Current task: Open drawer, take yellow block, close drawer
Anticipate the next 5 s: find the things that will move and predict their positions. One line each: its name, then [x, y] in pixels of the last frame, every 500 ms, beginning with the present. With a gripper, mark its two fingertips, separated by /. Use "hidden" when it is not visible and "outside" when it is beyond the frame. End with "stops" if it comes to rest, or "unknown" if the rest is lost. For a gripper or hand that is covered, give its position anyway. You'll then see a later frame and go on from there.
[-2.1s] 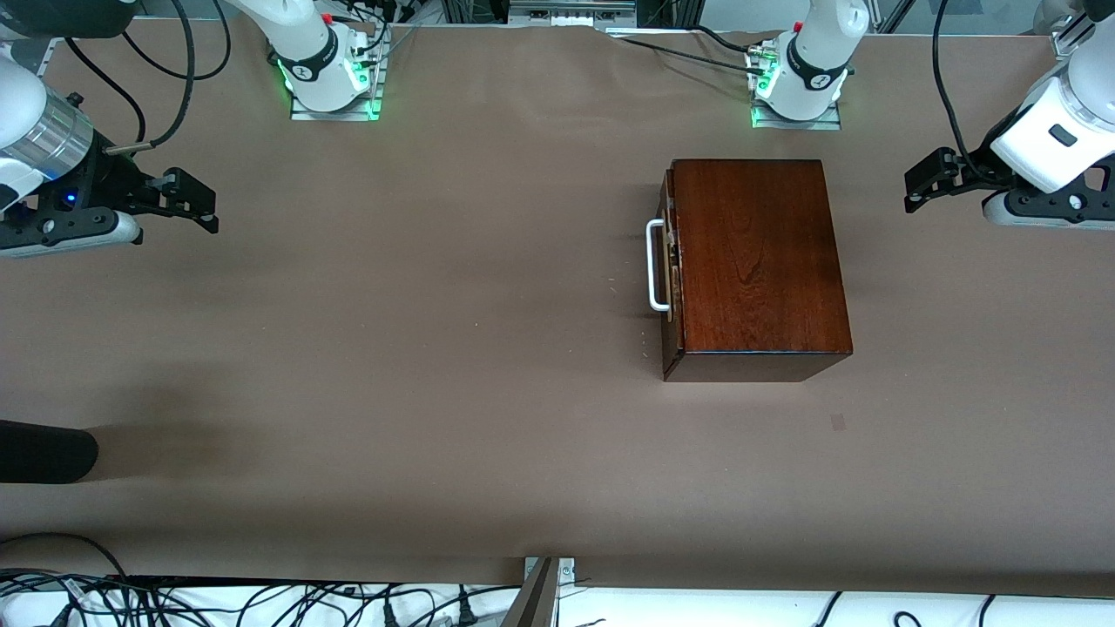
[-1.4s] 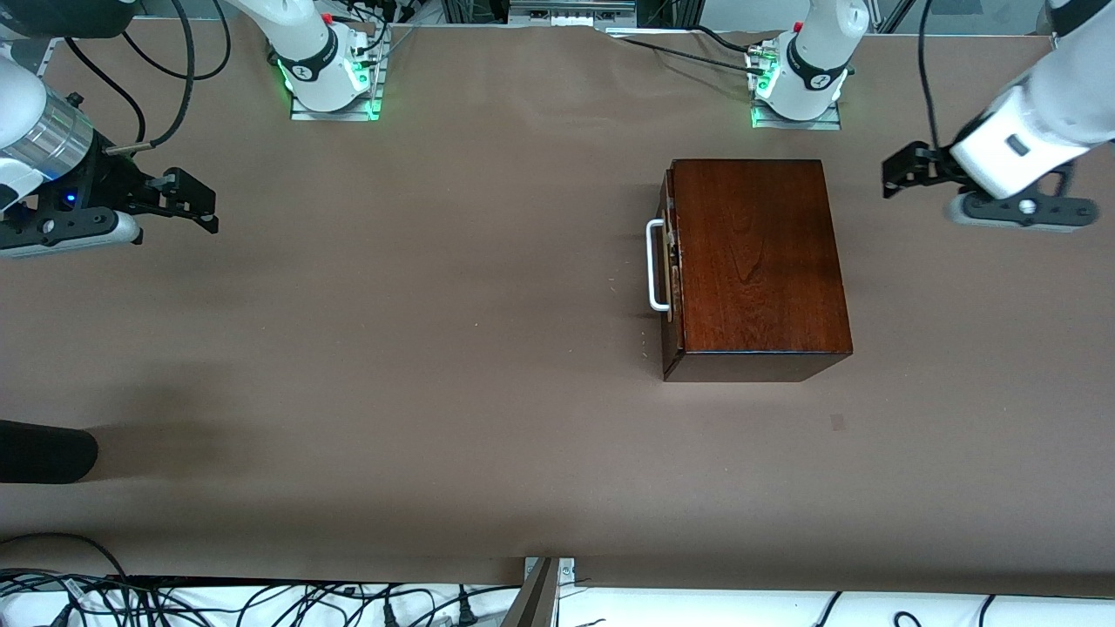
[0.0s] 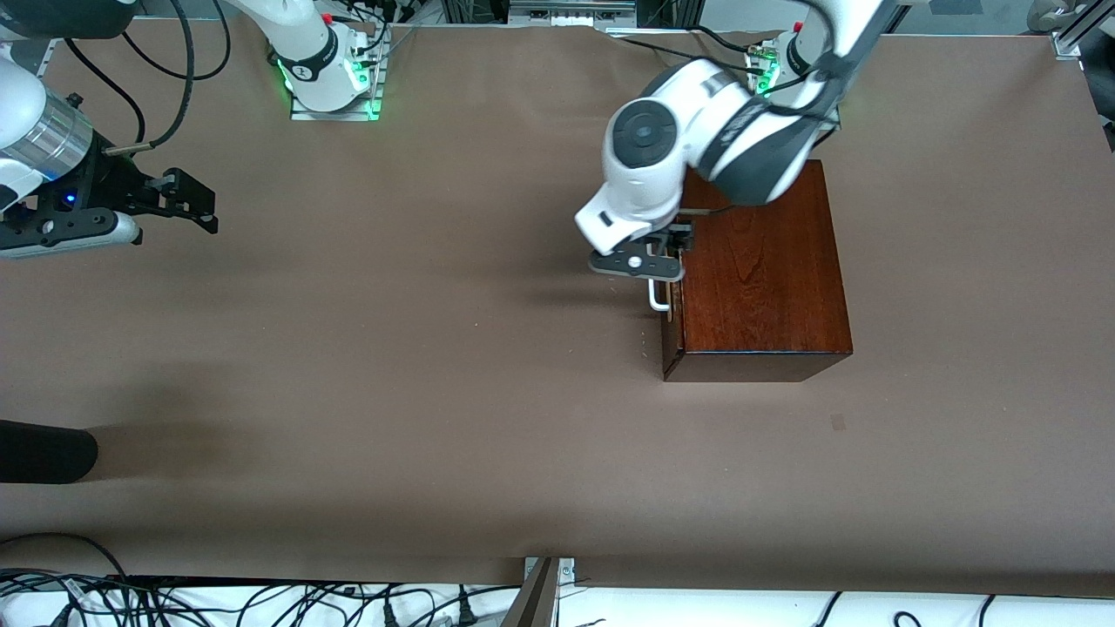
wooden drawer with white handle: [732, 265] [732, 265] [732, 265] [730, 265] [718, 265] [691, 265] [668, 265] stops
yellow block: hidden hidden hidden hidden hidden [655, 240] [632, 239] stops
robot's left gripper: [616, 243]/[669, 249] [611, 254]/[660, 258] [613, 260]/[661, 263] [611, 263]/[659, 265] [594, 268]/[641, 268] [558, 268]/[606, 267] [546, 268]/[594, 266] [537, 245]/[589, 241] [663, 236]/[726, 237] [832, 244]/[901, 253] [913, 233]/[985, 242]
robot's right gripper: [143, 239]/[213, 229] [143, 239]/[213, 229] [143, 239]/[213, 229] [143, 239]/[213, 229] [143, 239]/[213, 229] [143, 239]/[213, 229] [143, 239]/[212, 229] [143, 239]/[212, 229] [143, 239]/[212, 229] [166, 238]/[235, 225] [261, 236]/[325, 213]

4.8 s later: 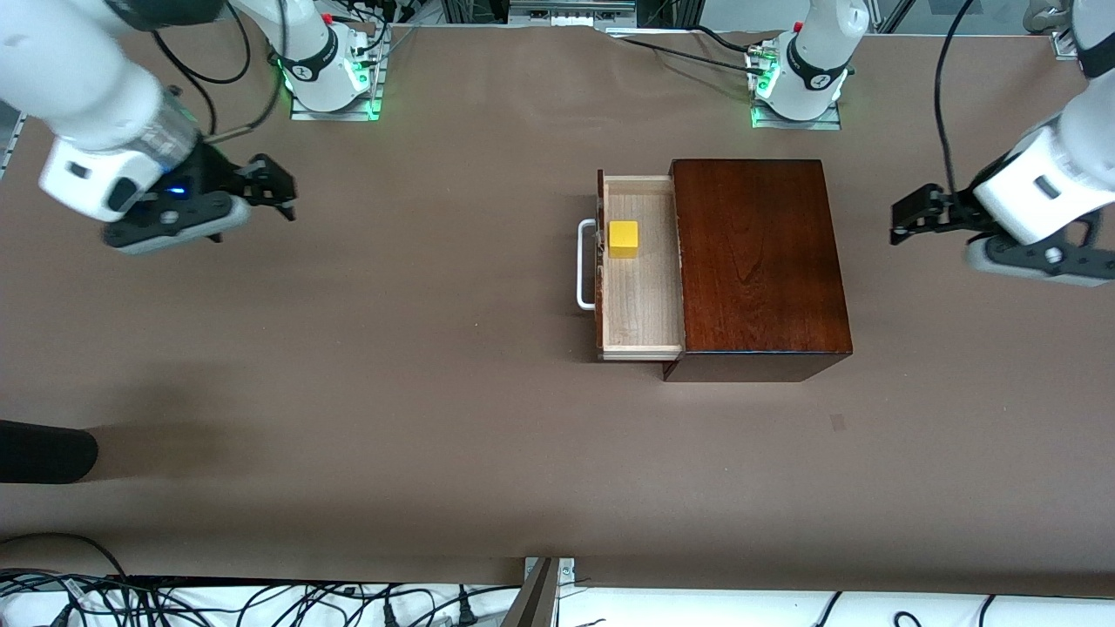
yellow block: [624, 239] [624, 239] [624, 239] [624, 239] [624, 239] [624, 239] [624, 243] [624, 242] [621, 236] [578, 252] [460, 302]
robot's left gripper: [895, 236]/[967, 247] [914, 230]/[985, 239] [913, 229]/[983, 238] [910, 228]/[981, 237] [909, 227]/[980, 237] [909, 227]/[980, 237] [909, 227]/[980, 237] [909, 227]/[980, 237] [910, 227]/[980, 237] [910, 227]/[980, 237] [863, 204]/[930, 221]
robot's right gripper: [224, 237]/[291, 217] [361, 221]/[417, 189] [543, 190]/[573, 145] [613, 225]/[618, 178] [625, 244]/[623, 199] [627, 254]/[624, 210] [625, 260]/[622, 217] [627, 256]/[625, 229] [627, 251]/[625, 225] [589, 257]/[595, 228] [433, 318]/[458, 286]

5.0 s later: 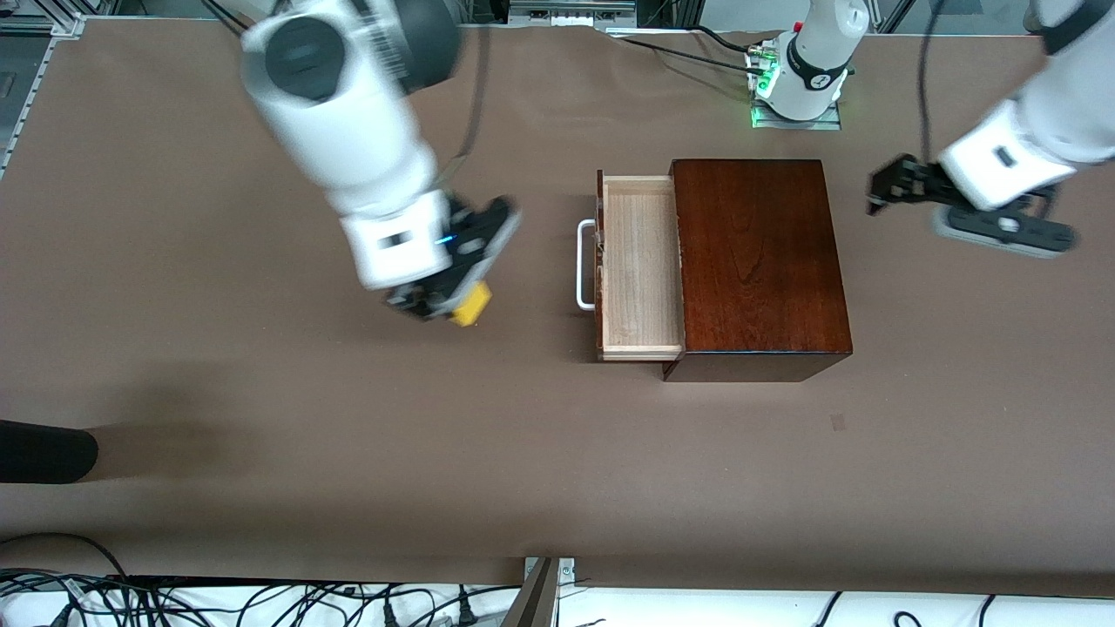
wooden drawer with white handle: [662, 265] [662, 265] [662, 265] [662, 265] [673, 265] [710, 265] [728, 265] stops
yellow block: [467, 301] [318, 314] [275, 318] [298, 318] [315, 334] [322, 347] stops
robot's left gripper: [869, 206]/[937, 222] [708, 184]/[761, 220] [568, 198]/[595, 245] [545, 238]/[551, 283] [577, 240]/[579, 285] [620, 239]/[627, 285] [643, 239]/[651, 286] [637, 238]/[647, 285] [666, 208]/[706, 249] [796, 219]/[860, 249] [906, 226]/[985, 240]
robot's right gripper: [441, 315]/[465, 284] [275, 342]/[310, 317] [244, 319]/[278, 310] [283, 323]/[312, 322] [300, 336]/[328, 337] [308, 352]/[334, 352] [309, 355]/[336, 352] [299, 357]/[339, 353] [261, 335]/[314, 327] [202, 270]/[263, 256] [153, 237]/[219, 219]

